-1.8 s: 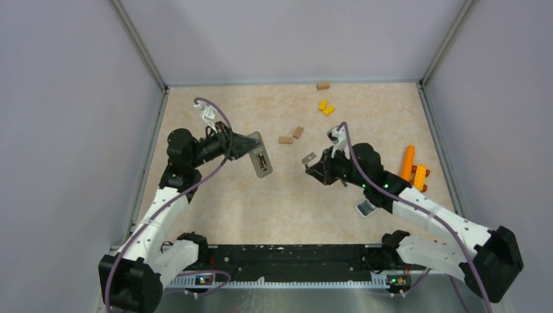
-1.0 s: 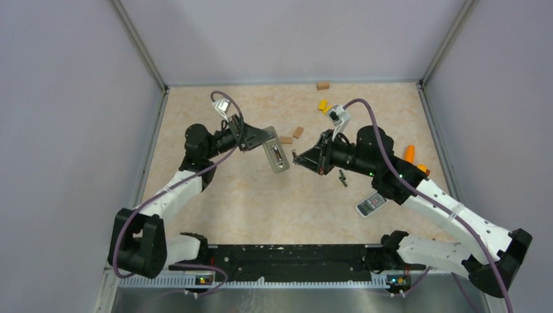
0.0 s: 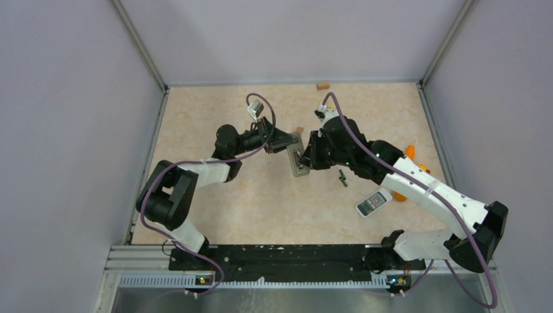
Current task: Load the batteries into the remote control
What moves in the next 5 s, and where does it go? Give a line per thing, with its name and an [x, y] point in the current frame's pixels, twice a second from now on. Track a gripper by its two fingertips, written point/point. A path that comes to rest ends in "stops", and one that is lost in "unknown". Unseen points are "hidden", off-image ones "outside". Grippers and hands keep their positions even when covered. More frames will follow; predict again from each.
gray remote control: [297, 155] [297, 155] [297, 153] [297, 147] [295, 139] stops
small dark battery: [299, 158] [299, 158] [299, 156] [298, 150] [296, 142] stops
robot's left gripper: [298, 140]/[298, 138] [298, 139]/[298, 137] [298, 137]/[298, 135] [294, 131]/[294, 129] [292, 124]/[290, 121] stops
robot's right gripper: [300, 160]/[301, 160] [297, 162]/[300, 161] [294, 158]/[303, 158] [318, 144]/[332, 148] [307, 151]/[317, 157] [302, 150]/[309, 156] [301, 147]/[306, 152] [298, 146]/[303, 151] stops

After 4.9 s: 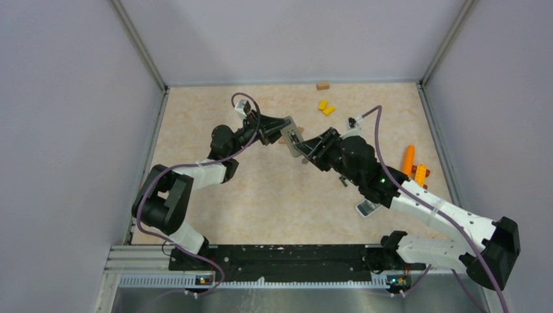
gray remote control: [293, 137] [292, 138] [294, 141] [293, 142] [292, 141] [291, 140] [289, 139] [287, 141] stops
small dark battery: [295, 140] [294, 141] [295, 144] [295, 144] [294, 144] [293, 143] [290, 141] [288, 144] stops
robot's right gripper: [296, 145]/[302, 150] [296, 146]/[303, 151] [299, 149]/[310, 157] [298, 151]/[306, 156] [296, 150]/[304, 155] [293, 148]/[300, 155] [290, 149]/[296, 156] [287, 153]/[290, 161] [285, 158]/[287, 168] [287, 159]/[291, 171] [288, 158]/[295, 167]

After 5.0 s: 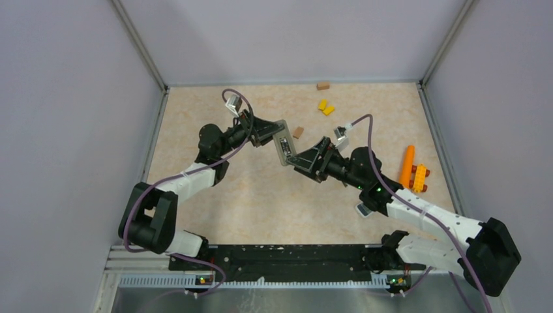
gray remote control: [284, 143] [282, 144] [281, 145] [274, 155] [267, 166] [265, 168] stops
small dark battery: [285, 146] [283, 147] [282, 148] [275, 159] [269, 170] [268, 172] stops
robot's left gripper: [284, 127]/[283, 125] [282, 128]/[282, 126] [282, 129]/[281, 127] [273, 135]/[274, 134] [266, 149]/[268, 149] [264, 153]/[266, 152] [261, 153]/[263, 152] stops
robot's right gripper: [288, 158]/[295, 166] [283, 152]/[291, 156] [281, 150]/[285, 152] [290, 146]/[305, 146] [297, 151]/[314, 151] [302, 161]/[311, 159] [301, 161]/[305, 159] [301, 161]/[303, 160] [300, 163]/[304, 161] [302, 164]/[306, 162] [303, 163]/[308, 161]

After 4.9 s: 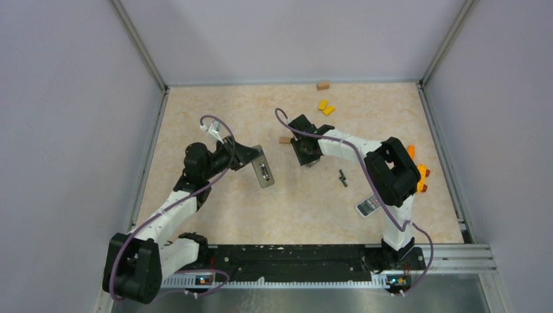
gray remote control: [262, 166] [262, 166] [262, 166] [263, 155] [264, 144] [260, 135] [257, 128] stops
small dark battery: [264, 170] [264, 170] [264, 170] [265, 160] [267, 147] [264, 139] [262, 131] stops
gray battery cover: [312, 162] [312, 162] [312, 162] [297, 144] [278, 134] [268, 127] [260, 121] stops
robot's left gripper: [259, 152]/[261, 151] [259, 152]/[261, 151] [259, 152]/[261, 150] [259, 149]/[261, 147] [258, 128]/[258, 125] [250, 116]/[250, 114] stops
robot's right gripper: [303, 163]/[308, 161] [306, 164]/[308, 164] [306, 165]/[307, 165] [296, 152]/[296, 152] [270, 134]/[271, 134] [266, 120]/[266, 121] [258, 112]/[258, 113] stops

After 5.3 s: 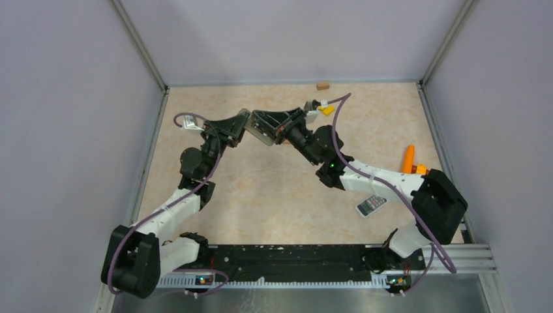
gray remote control: [257, 127] [257, 128] [258, 129] [258, 129] [254, 136] [246, 159] [239, 184] [237, 188] [236, 186] [247, 189] [264, 195]
small dark battery: [261, 131] [261, 131] hidden hidden [258, 139] [249, 161] [241, 186] [239, 190] hidden hidden [266, 197]
gray battery cover: [257, 123] [259, 126] [261, 129] [259, 162] [258, 212] hidden hidden hidden [258, 220] [273, 207] [291, 189]
robot's left gripper: [248, 115]/[247, 112] [248, 116]/[248, 113] [249, 116]/[248, 114] [249, 117]/[248, 114] [245, 123]/[245, 120] [231, 151]/[232, 148] [231, 174]/[234, 171] [227, 178]/[229, 174] [223, 177]/[226, 173] [232, 178]/[234, 174] [258, 171]/[259, 168]
robot's right gripper: [254, 112]/[254, 113] [258, 117]/[258, 118] [273, 126]/[273, 128] [276, 133]/[275, 134] [275, 138]/[278, 145] [263, 193]/[278, 184] [265, 230]/[274, 218] [264, 227]/[269, 218] [264, 222]/[265, 220] [279, 208]/[281, 207] [301, 194]/[303, 193]

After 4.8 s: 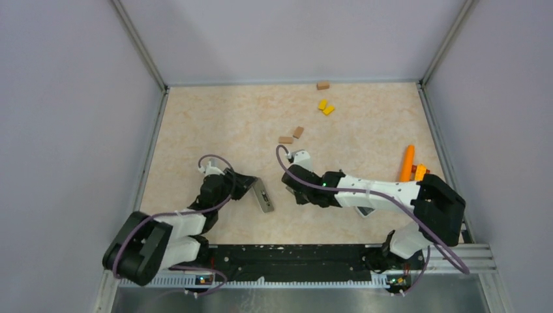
gray battery cover: [290, 189] [293, 188] [282, 184] [274, 180] [272, 180] [271, 179] [271, 177] [272, 177] [274, 177] [276, 177] [282, 180]
robot's left gripper: [253, 181]/[255, 177] [251, 167]/[254, 161] [256, 169]/[270, 163] [269, 180]/[274, 178] [270, 176]/[270, 176] [267, 169]/[267, 169] [265, 169]/[265, 169] [266, 171]/[266, 171] [265, 172]/[266, 169] [240, 174]/[251, 161] [243, 207]/[245, 206]
robot's right gripper: [299, 194]/[301, 194] [300, 193]/[302, 192] [286, 188]/[288, 187] [277, 182]/[279, 181] [277, 183]/[279, 182] [276, 183]/[290, 169] [277, 190]/[283, 169] [272, 182]/[276, 170] [271, 178]/[272, 175] [277, 179]/[278, 176] [287, 194]/[288, 193]

